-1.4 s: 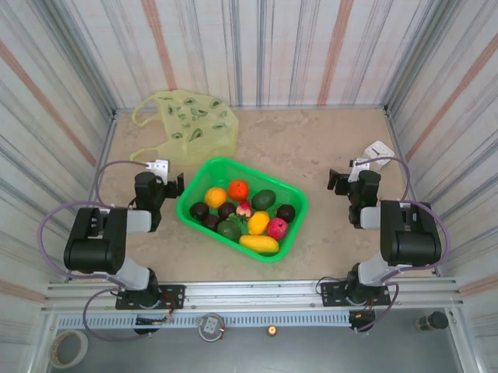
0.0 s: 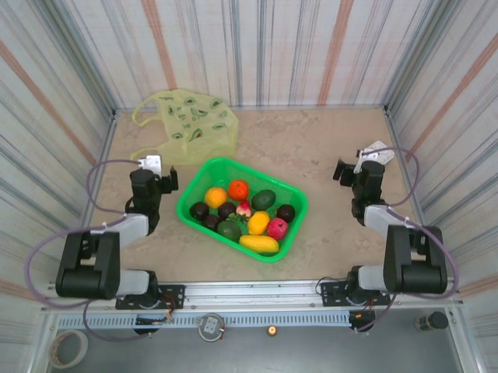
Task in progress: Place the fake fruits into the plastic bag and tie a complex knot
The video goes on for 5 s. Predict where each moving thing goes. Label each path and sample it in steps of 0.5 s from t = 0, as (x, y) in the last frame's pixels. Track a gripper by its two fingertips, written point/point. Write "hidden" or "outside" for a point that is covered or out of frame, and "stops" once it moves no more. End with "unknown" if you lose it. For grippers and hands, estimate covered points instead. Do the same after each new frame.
green plastic basket: (242, 209) (242, 209) (242, 209) (243, 209) (263, 185) (277, 168) (281, 163) stops
yellow plastic bag: (193, 128) (193, 128) (193, 128) (193, 128) (192, 127) (192, 126) (192, 125) (191, 125) (191, 125) (188, 121) (166, 105)
red-orange fruit: (238, 190) (238, 190) (238, 190) (239, 189) (251, 172) (261, 157) (265, 153) stops
green avocado: (263, 200) (263, 200) (263, 200) (264, 199) (279, 176) (290, 158) (293, 153) stops
dark purple fruit: (226, 211) (226, 211) (226, 211) (227, 210) (246, 193) (260, 177) (265, 171) stops
dark purple fruit: (212, 223) (212, 223) (212, 223) (213, 223) (236, 205) (254, 191) (258, 187) stops
robot's left gripper: (144, 169)/(172, 168) (157, 137)/(190, 141) (152, 189)/(180, 183) (170, 204)/(195, 197) (169, 202)/(194, 195) (163, 177)/(187, 166) (143, 157)/(153, 139) (151, 148)/(155, 133) (159, 153)/(161, 138) (156, 141)/(156, 141) (151, 56)/(151, 56)
robot's right gripper: (339, 161)/(366, 165) (283, 148)/(312, 140) (297, 180)/(324, 183) (295, 206)/(312, 211) (308, 173)/(320, 179) (317, 129)/(337, 137) (293, 123)/(315, 129) (279, 140)/(298, 147) (286, 139)/(305, 148) (289, 145)/(306, 152) (294, 143)/(311, 149)

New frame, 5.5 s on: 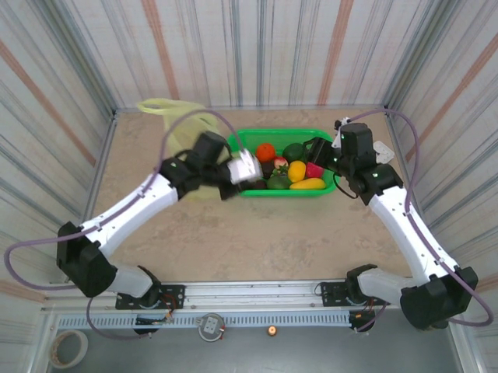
yellow plastic bag: (191, 145) (236, 173) (233, 175) (230, 177) (228, 179) (226, 180) (223, 179) (218, 173) (216, 170) (209, 166) (203, 162)
robot's left gripper: (252, 182)/(252, 183) (244, 224)/(244, 224) (236, 226)/(236, 227) (234, 225)/(234, 225) (234, 218)/(235, 225) (249, 210)/(256, 222) (226, 196)/(244, 203) (195, 188)/(216, 188) (192, 182)/(216, 180) (202, 168)/(203, 168) (188, 147)/(188, 147)
robot's right gripper: (304, 145)/(321, 152) (270, 146)/(293, 148) (282, 142)/(300, 139) (281, 178)/(294, 153) (259, 171)/(260, 168) (259, 156)/(259, 156) (265, 148)/(266, 148) (250, 150)/(250, 150) (248, 148)/(248, 148) (248, 147)/(248, 147) (261, 132)/(261, 132)

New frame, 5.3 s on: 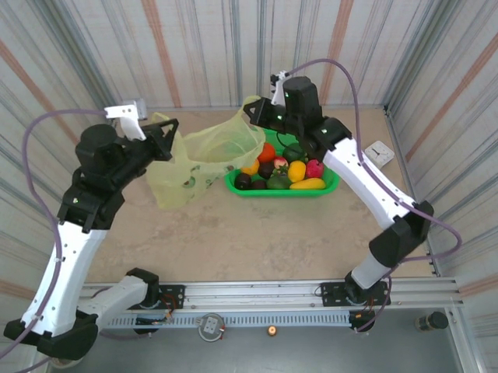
yellow plastic bag: (199, 160) (177, 180) (179, 182) (180, 180) (180, 180) (180, 180) (178, 183) (176, 188) (177, 191) (181, 192) (182, 191)
red-orange fruit: (265, 152) (265, 152) (265, 152) (265, 152) (269, 145) (272, 137) (254, 151) (220, 181) (198, 202) (193, 210) (192, 212)
robot's left gripper: (176, 123)/(176, 123) (187, 123)/(187, 123) (199, 129)/(199, 129) (200, 129)/(200, 129) (202, 133)/(202, 133) (204, 146)/(204, 146) (204, 142)/(204, 142) (204, 147)/(204, 147) (203, 151)/(203, 151) (204, 162)/(204, 162) (203, 161)/(203, 161)
robot's right gripper: (245, 109)/(246, 109) (227, 115)/(241, 120) (269, 123)/(286, 126) (258, 150)/(279, 149) (257, 154)/(272, 153) (264, 146)/(278, 146) (253, 140)/(266, 139) (203, 152)/(214, 149) (195, 177)/(210, 171) (217, 141)/(225, 139) (244, 118)/(255, 116)

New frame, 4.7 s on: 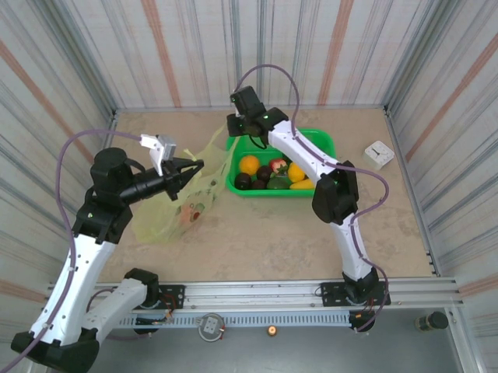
green avocado: (293, 152) (293, 152) (293, 152) (293, 152) (292, 152) (286, 152) (261, 152) (230, 154) (206, 164) (205, 179) (204, 195)
robot's right gripper: (231, 125)/(240, 124) (236, 128)/(250, 125) (259, 144)/(274, 145) (288, 145)/(304, 154) (285, 145)/(300, 154) (283, 146)/(296, 153) (270, 131)/(282, 136) (213, 150)/(224, 148) (190, 159)/(206, 157) (209, 156)/(216, 155) (246, 147)/(253, 147)

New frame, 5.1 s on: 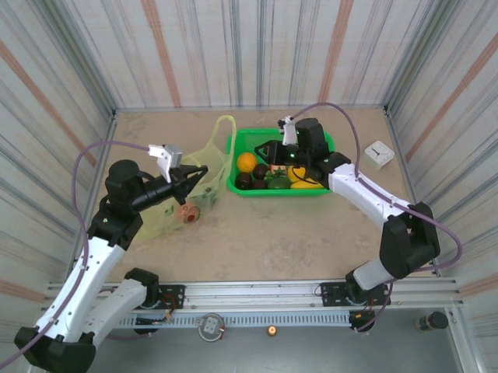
dark purple fruit: (261, 172) (260, 171) (260, 170) (262, 168) (253, 165) (221, 163) (209, 165) hidden hidden hidden hidden
robot's right gripper: (255, 150)/(263, 151) (254, 165)/(267, 164) (254, 174)/(271, 170) (254, 171)/(268, 168) (258, 156)/(272, 156) (217, 166)/(226, 164) (196, 171)/(206, 169) (182, 186)/(196, 182) (205, 171)/(212, 169) (242, 154)/(249, 154) (257, 173)/(271, 173)

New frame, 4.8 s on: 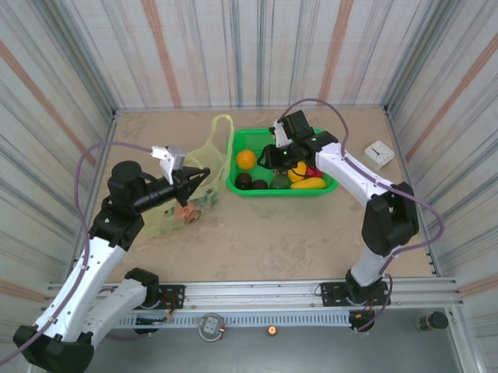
dark purple fruit: (259, 186) (259, 186) (260, 183) (266, 169) (228, 162) (205, 158) hidden hidden hidden hidden hidden
robot's right gripper: (258, 163)/(268, 164) (251, 182)/(266, 181) (254, 188)/(267, 187) (261, 169)/(273, 170) (238, 159)/(248, 159) (196, 167)/(205, 165) (174, 191)/(187, 188) (196, 177)/(202, 176) (223, 155)/(230, 154) (245, 160)/(257, 161) (237, 172)/(253, 175)

